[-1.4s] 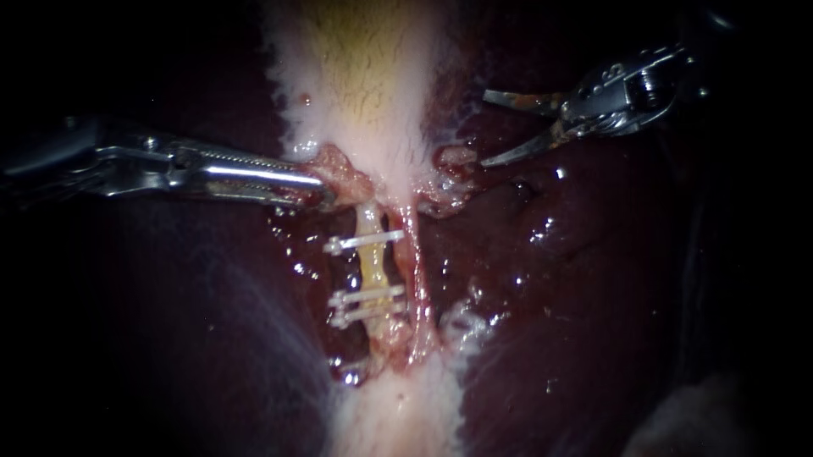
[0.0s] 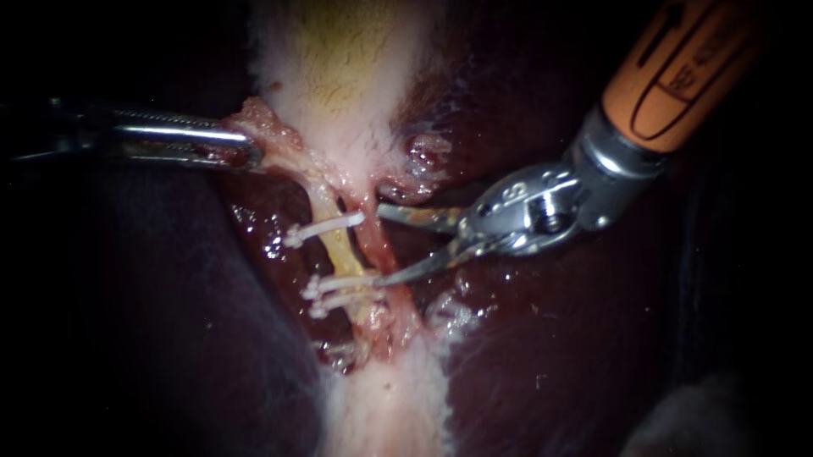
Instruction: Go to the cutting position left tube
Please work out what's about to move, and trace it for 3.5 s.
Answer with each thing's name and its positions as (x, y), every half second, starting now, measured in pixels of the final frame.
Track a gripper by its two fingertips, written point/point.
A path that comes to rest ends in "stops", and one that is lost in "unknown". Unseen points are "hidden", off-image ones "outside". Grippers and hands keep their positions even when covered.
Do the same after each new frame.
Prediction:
yellowish tube with white clips: (340, 256) (340, 256) (338, 256) (334, 259) (323, 262) (307, 260) (305, 258) (301, 254)
right gripper: (379, 209)/(373, 283) (356, 231)/(352, 301) (342, 232)/(323, 297) (317, 247)/(305, 308) (276, 264)/(280, 323) (242, 254)/(240, 314) (236, 250)/(233, 311) (227, 244)/(226, 306)

